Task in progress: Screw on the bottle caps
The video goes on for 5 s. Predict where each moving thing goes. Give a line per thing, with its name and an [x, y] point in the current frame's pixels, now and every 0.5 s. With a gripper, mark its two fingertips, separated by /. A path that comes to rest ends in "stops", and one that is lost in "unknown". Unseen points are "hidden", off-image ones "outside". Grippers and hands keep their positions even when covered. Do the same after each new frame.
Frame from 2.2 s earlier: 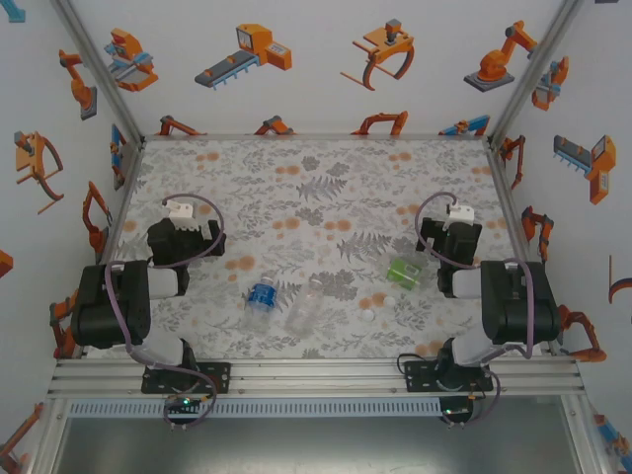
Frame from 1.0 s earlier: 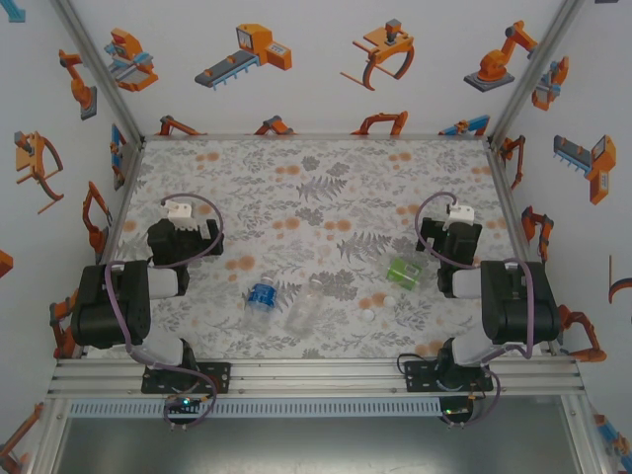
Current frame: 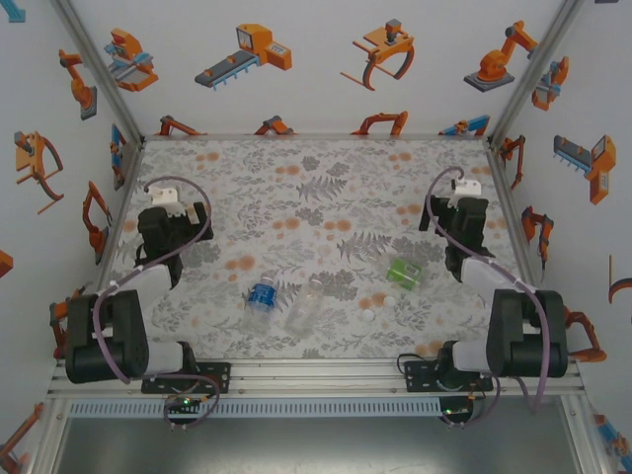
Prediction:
clear bottle with green label: [407, 269] [407, 269] [407, 269] [407, 269] [400, 261] [383, 242] [366, 223] [353, 207] [342, 194] [331, 180] [327, 174]
robot's left gripper: [173, 210]/[206, 207] [174, 192]/[205, 182] [175, 203]/[207, 197] [173, 209]/[206, 203] [172, 208]/[205, 201] [179, 202]/[210, 196] [228, 179]/[251, 182] [282, 159]/[291, 181] [313, 164]/[312, 197] [337, 173]/[333, 204] [341, 176]/[336, 196]
robot's right gripper: [431, 200]/[466, 204] [400, 213]/[433, 203] [381, 262]/[399, 239] [379, 273]/[392, 253] [382, 275]/[391, 261] [376, 263]/[386, 250] [354, 230]/[365, 217] [333, 201]/[343, 186] [329, 178]/[335, 160] [321, 179]/[326, 160] [320, 175]/[326, 156]

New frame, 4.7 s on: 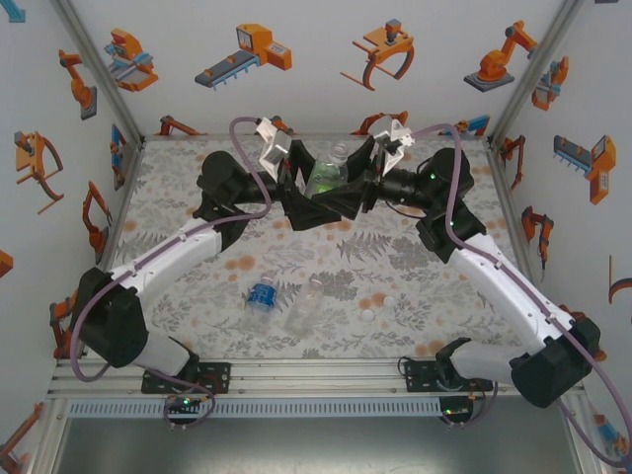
clear bottle with green label: [327, 175] [328, 174] [328, 173] [328, 174] [323, 179] [319, 183] [317, 183] [302, 175] [265, 162] [242, 170] [239, 184]
robot's left gripper: [340, 172]/[335, 200] [341, 177]/[337, 195] [341, 178]/[338, 196] [338, 179]/[336, 197] [335, 180]/[333, 205] [334, 187]/[332, 209] [334, 190]/[332, 209] [323, 184]/[324, 202] [276, 164]/[283, 180] [247, 177]/[257, 187] [246, 182]/[257, 192]
robot's right gripper: [320, 179]/[324, 160] [321, 174]/[326, 155] [319, 177]/[327, 153] [323, 170]/[331, 148] [319, 173]/[324, 156] [314, 172]/[319, 155] [308, 174]/[313, 158] [313, 175]/[324, 151] [316, 179]/[328, 159] [324, 216]/[338, 211] [365, 267]/[379, 267]

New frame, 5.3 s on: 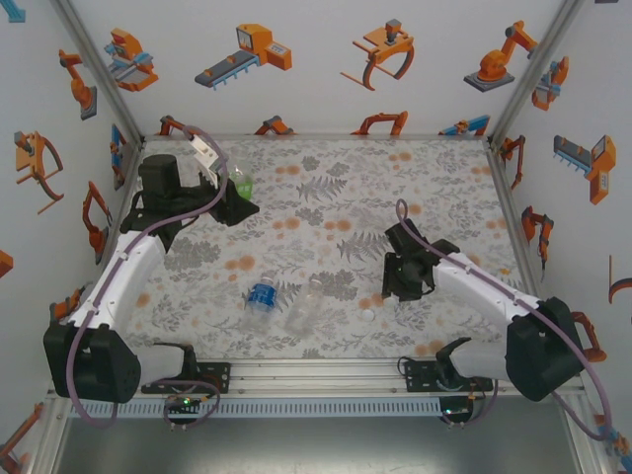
clear bottle with green label: [239, 184] [239, 184] [240, 190] [241, 201] [242, 212] stops
white bottle cap: [389, 301] [389, 301] [385, 294] [378, 283] [372, 271] stops
robot's left gripper: [246, 183]/[257, 192] [247, 183]/[258, 192] [247, 184]/[258, 193] [253, 199]/[263, 209] [246, 214]/[257, 225] stops
robot's right gripper: [386, 281]/[401, 283] [384, 284]/[398, 287] [385, 285]/[396, 288] [373, 261]/[384, 262] [364, 255]/[376, 255] [349, 235]/[363, 235] [319, 232]/[333, 230] [315, 235]/[329, 233] [314, 236]/[327, 234] [314, 239]/[327, 238] [318, 238]/[324, 239]

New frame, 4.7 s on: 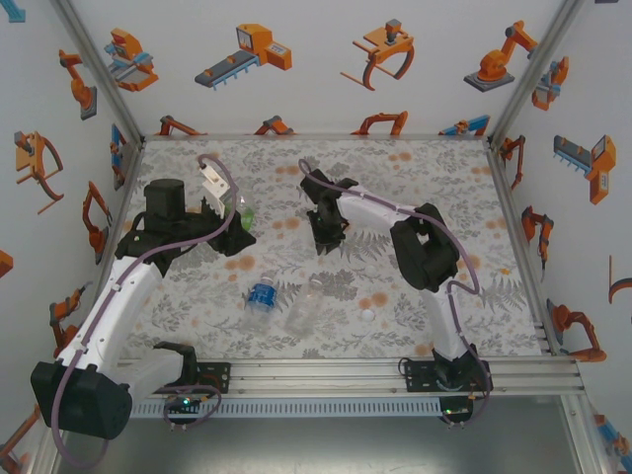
white bottle cap: [324, 251] [339, 248] [348, 246] stops
robot's right gripper: [317, 239]/[323, 238] [334, 234]/[342, 237] [353, 228]/[368, 232] [331, 225]/[346, 223] [334, 228]/[348, 226] [335, 228]/[350, 227] [339, 228]/[353, 228] [343, 222]/[358, 222] [346, 224]/[361, 225] [343, 228]/[358, 228] [338, 228]/[352, 228]

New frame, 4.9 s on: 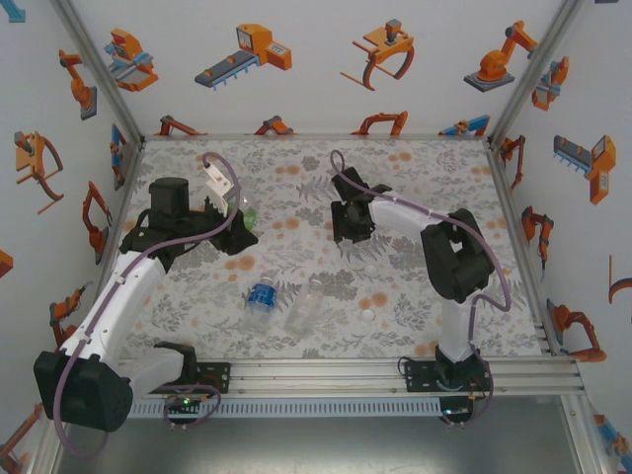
clear bottle with green label: [244, 214] [244, 214] [244, 214] [244, 214] [253, 206] [262, 202] [276, 219] [289, 235] [294, 244] [294, 247] [294, 250]
white bottle cap: [348, 246] [348, 246] [348, 246] [348, 246] [343, 237] [338, 229] [332, 231] [327, 232] [324, 235] [322, 237] [321, 240]
robot's left gripper: [247, 213]/[259, 223] [247, 213]/[259, 223] [247, 213]/[259, 223] [247, 213]/[259, 223] [251, 215]/[262, 226] [269, 194]/[277, 209] [299, 217]/[299, 237] [304, 234]/[301, 254] [303, 240]/[300, 260] [303, 245]/[300, 265] [304, 247]/[300, 267]
robot's right gripper: [338, 227]/[352, 226] [339, 229]/[352, 229] [340, 230]/[352, 230] [341, 230]/[352, 229] [339, 228]/[350, 226] [330, 205]/[339, 200] [334, 210]/[341, 198] [320, 228]/[323, 214] [315, 235]/[317, 220] [313, 241]/[314, 226] [313, 242]/[313, 227]

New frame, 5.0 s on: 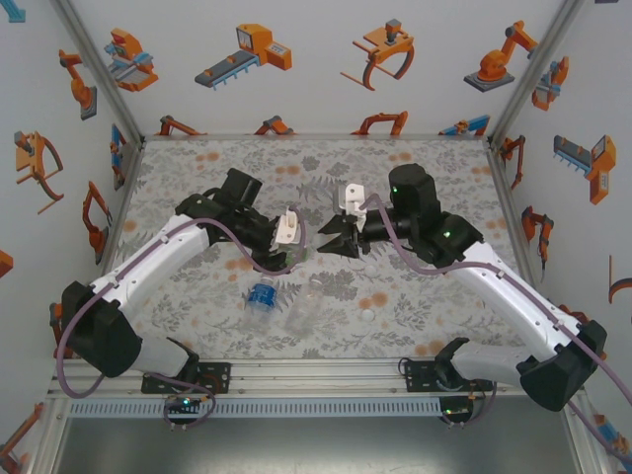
clear bottle with green label: [294, 250] [294, 250] [293, 251] [288, 245] [287, 235] [288, 234] [290, 237] [299, 245] stops
white bottle cap: [321, 240] [319, 240] [316, 242] [310, 238] [307, 223] [309, 218] [312, 219] [321, 234] [323, 238] stops
robot's left gripper: [304, 247]/[300, 267] [305, 250]/[299, 269] [303, 252]/[297, 270] [301, 239]/[298, 260] [296, 228]/[297, 249] [291, 226]/[294, 246] [306, 229]/[305, 249] [310, 245]/[305, 264] [309, 250]/[303, 269] [309, 251]/[303, 269] [307, 244]/[303, 263]
robot's right gripper: [313, 242]/[313, 227] [312, 243]/[311, 228] [309, 245]/[308, 229] [306, 227]/[310, 215] [315, 203]/[323, 207] [316, 200]/[323, 209] [326, 183]/[343, 184] [327, 227]/[333, 203] [320, 240]/[321, 218] [315, 239]/[315, 223] [315, 222]/[320, 213]

